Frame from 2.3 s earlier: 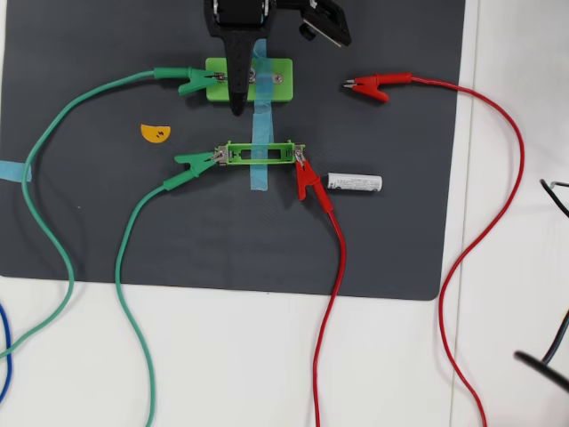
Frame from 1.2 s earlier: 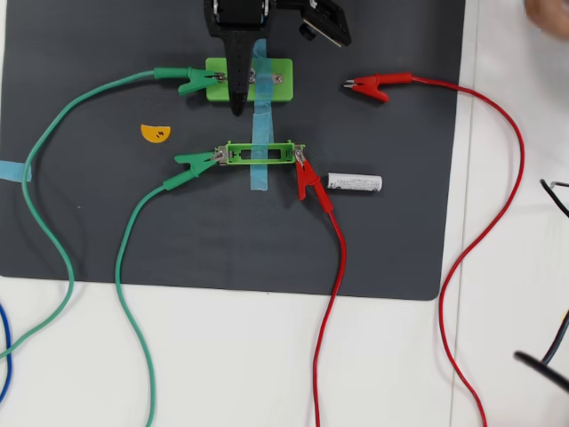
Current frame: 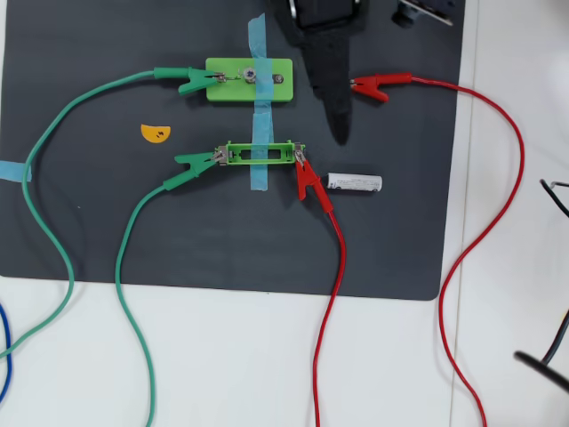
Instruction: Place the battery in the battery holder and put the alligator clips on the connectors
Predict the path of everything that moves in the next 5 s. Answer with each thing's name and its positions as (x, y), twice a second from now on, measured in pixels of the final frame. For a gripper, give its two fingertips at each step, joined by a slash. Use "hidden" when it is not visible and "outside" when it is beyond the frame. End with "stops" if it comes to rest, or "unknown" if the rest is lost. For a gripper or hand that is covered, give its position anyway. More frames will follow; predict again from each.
white AA battery: (355, 182) (355, 182) (355, 182) (355, 182) (355, 182) (355, 182) hidden hidden hidden hidden (314, 137)
black robot gripper: (342, 144)/(339, 136) (397, 201)/(392, 185) (400, 220)/(394, 189) (382, 220)/(380, 179) (366, 215)/(369, 175) (350, 211)/(357, 172) (344, 209)/(350, 174) (343, 208)/(349, 175) (349, 189)/(352, 175) (328, 174)/(329, 155) (307, 159)/(306, 136)

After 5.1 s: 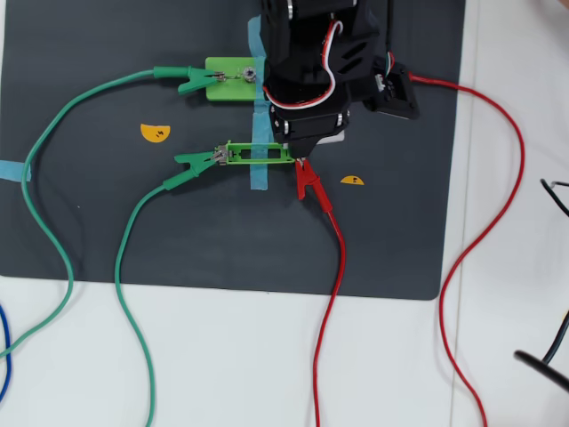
white AA battery: (314, 137) (285, 144) (266, 145) (264, 148) (262, 152) stops
black robot gripper: (302, 156)/(301, 132) (270, 160)/(271, 139) (252, 160)/(253, 140) (248, 163)/(250, 142) (246, 168)/(248, 146) (247, 169)/(249, 147) (248, 170)/(250, 148) (249, 189)/(250, 149) (251, 167)/(254, 138) (254, 160)/(255, 150) (255, 161)/(256, 151)

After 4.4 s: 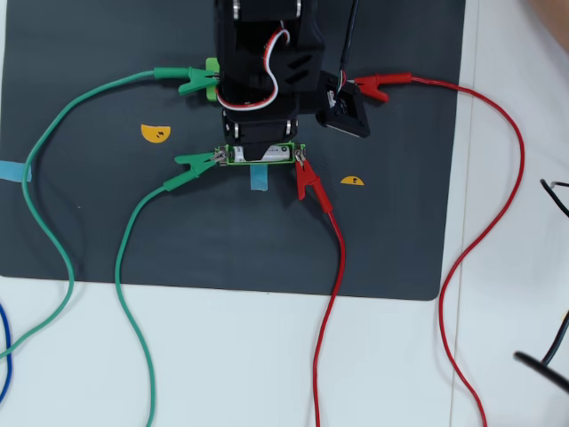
black robot gripper: (253, 160)/(254, 149) (255, 161)/(256, 151) (256, 163)/(257, 153) (279, 151)/(279, 141) (395, 79)/(390, 73) (477, 85)/(467, 77) (435, 119)/(432, 83) (392, 135)/(398, 79) (380, 145)/(389, 76) (379, 147)/(389, 76) (375, 147)/(386, 74)

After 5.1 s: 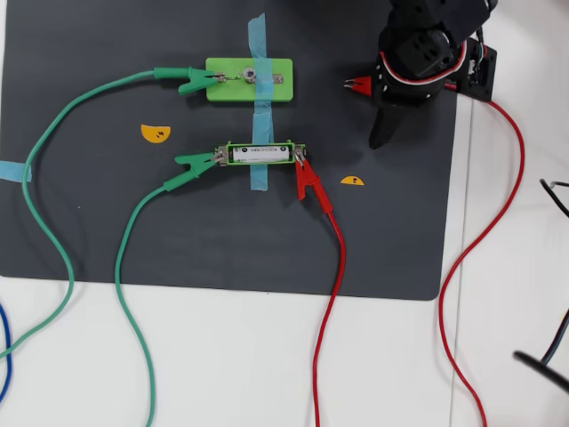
red alligator clip: (378, 85) (378, 85) (377, 88) (377, 90) (376, 93) (373, 99) (362, 90) (345, 88) (329, 92) (322, 91) (316, 90)
black robot gripper: (374, 148)/(385, 74) (374, 149)/(384, 74) (374, 139)/(383, 76) (373, 129)/(382, 78) (374, 124)/(381, 83) (374, 113)/(378, 90) (366, 106)/(368, 82) (351, 107)/(353, 81) (333, 115)/(337, 86) (325, 114)/(330, 85) (317, 113)/(323, 85)

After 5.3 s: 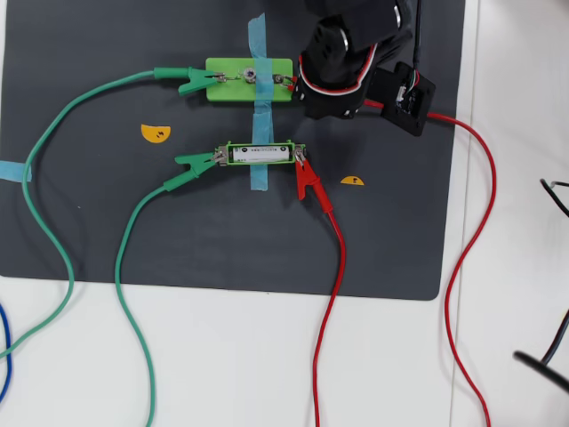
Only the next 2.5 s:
black robot gripper: (312, 113)/(318, 85) (306, 128)/(313, 85) (300, 143)/(308, 85) (295, 142)/(300, 94) (287, 123)/(286, 112) (266, 125)/(266, 117)

